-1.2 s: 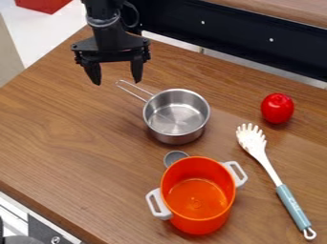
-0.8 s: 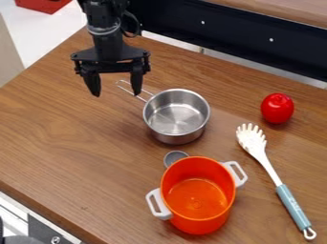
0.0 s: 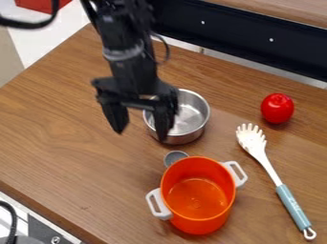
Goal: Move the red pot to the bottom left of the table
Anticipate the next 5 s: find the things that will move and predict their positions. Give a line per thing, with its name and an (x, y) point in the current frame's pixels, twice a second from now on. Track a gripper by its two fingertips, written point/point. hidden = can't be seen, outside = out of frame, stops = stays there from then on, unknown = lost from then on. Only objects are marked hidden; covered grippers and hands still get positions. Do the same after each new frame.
red-orange pot with grey handles: (197, 195) (197, 195) (197, 195) (196, 192) (192, 181) (187, 171) (153, 138) (102, 113) (82, 119) (81, 129) (85, 133)
black robot gripper: (120, 133)/(162, 141) (146, 169)/(189, 181) (151, 181)/(190, 195) (153, 189)/(188, 204) (149, 179)/(175, 190) (145, 170)/(162, 177) (113, 141)/(125, 146) (65, 118)/(78, 124) (47, 123)/(59, 129) (46, 132)/(60, 137) (47, 135)/(64, 140)

